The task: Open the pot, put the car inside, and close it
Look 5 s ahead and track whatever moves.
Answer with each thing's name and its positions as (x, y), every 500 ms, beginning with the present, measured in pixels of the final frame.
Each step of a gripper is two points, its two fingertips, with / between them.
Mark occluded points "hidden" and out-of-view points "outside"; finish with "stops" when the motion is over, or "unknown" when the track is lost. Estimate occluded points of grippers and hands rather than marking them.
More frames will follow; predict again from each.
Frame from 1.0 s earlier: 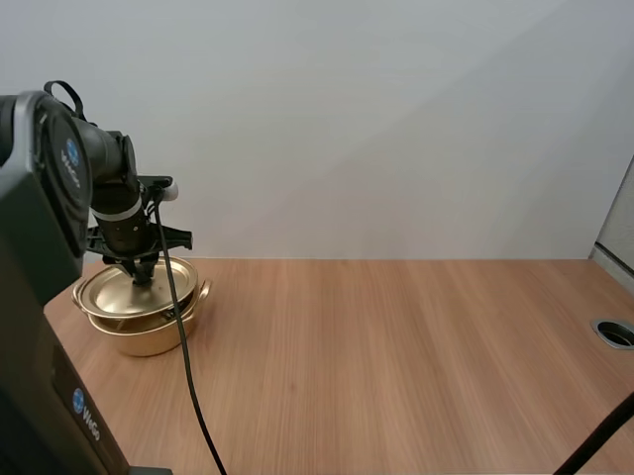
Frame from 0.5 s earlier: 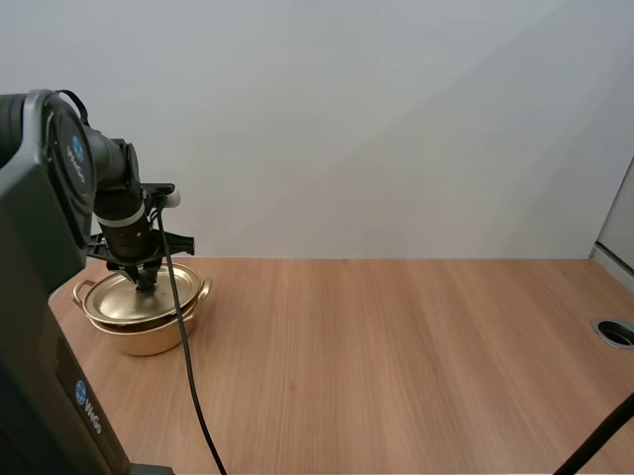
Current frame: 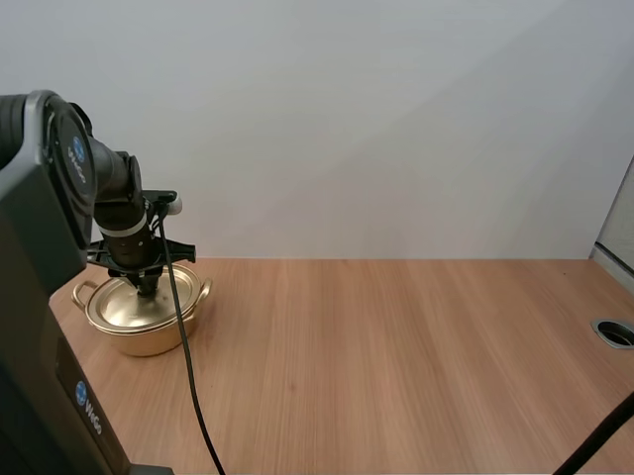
robot's left gripper: (141, 282)/(159, 282) (137, 280)/(163, 281) (127, 274)/(171, 277) (114, 224)/(161, 229) (105, 198)/(154, 207) (34, 16)/(107, 35) (20, 6)/(98, 31) outside outside (144, 51)/(144, 51) (155, 137)/(155, 137)
robot's right gripper: outside outside outside outside outside outside outside outside outside outside (513, 72)/(513, 72)

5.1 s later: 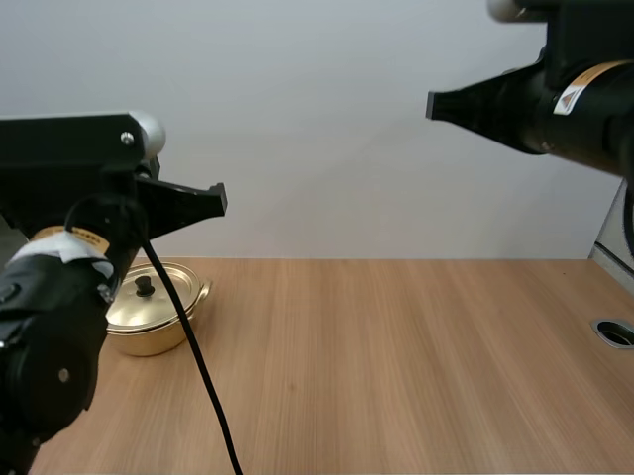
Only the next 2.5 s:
robot's left gripper: (158, 155)/(158, 155) (168, 229)/(168, 229) (174, 275)/(174, 275) (190, 334)/(190, 334) stops
robot's right gripper: (497, 94)/(497, 94) (449, 218)/(449, 218) (428, 317)/(428, 317) (428, 318)/(428, 318) (443, 317)/(443, 317) (453, 328)/(453, 328)

